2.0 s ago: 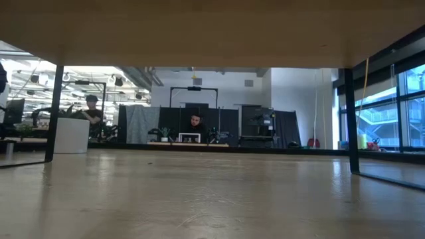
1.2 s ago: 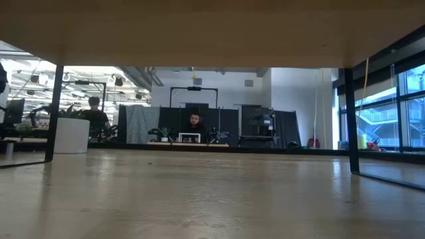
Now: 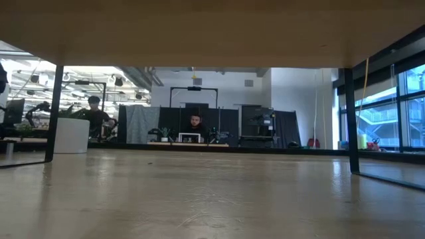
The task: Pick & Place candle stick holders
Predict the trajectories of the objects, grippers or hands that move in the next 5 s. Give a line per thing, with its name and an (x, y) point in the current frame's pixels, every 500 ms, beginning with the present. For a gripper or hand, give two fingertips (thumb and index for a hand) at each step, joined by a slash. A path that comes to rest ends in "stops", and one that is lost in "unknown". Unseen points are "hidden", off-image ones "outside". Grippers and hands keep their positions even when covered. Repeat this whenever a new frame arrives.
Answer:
right gripper: outside (335, 40)/(342, 32) (333, 41)/(340, 33) (332, 41)/(339, 33) (328, 46)/(335, 38) (325, 49)/(332, 41) (325, 50)/(332, 42) (325, 52)/(332, 44) (325, 53)/(332, 45) (325, 56)/(332, 48) (325, 58)/(332, 50)

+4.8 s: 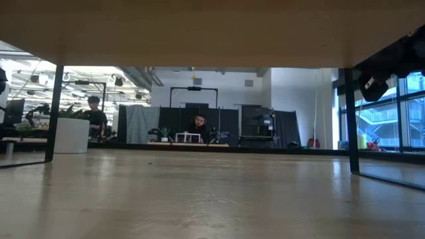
small plant in white pot: (165, 136) (165, 136) (165, 136) (165, 136) (165, 136) (165, 136) (165, 136) (165, 136) (170, 132) (176, 127) (182, 122)
hand on the left: (187, 133)/(184, 134) (187, 133)/(185, 134) (186, 133)/(184, 134) (185, 133)/(183, 134) (184, 132)/(182, 133) (179, 129)/(176, 129) (173, 130)/(169, 131) (172, 130)/(169, 131) (176, 126)/(173, 127) (181, 122)/(178, 123) (185, 118)/(183, 118)

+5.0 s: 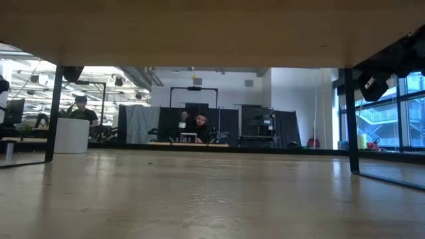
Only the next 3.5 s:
small plant in white pot: (182, 122) (197, 132) (207, 137) (209, 137) (211, 137) stops
left gripper: (110, 53)/(106, 45) (110, 63)/(108, 55) (111, 68)/(109, 61) stops
hand on the left: (185, 118)/(183, 118) (196, 126)/(197, 127) (203, 131)/(205, 132) outside outside outside outside outside
hand on the right: (198, 138)/(196, 140) (198, 139)/(196, 140) (199, 139)/(198, 140) (203, 140)/(203, 141) (206, 140)/(208, 141) (207, 141)/(209, 142) (206, 141)/(208, 142) (201, 139)/(201, 141)

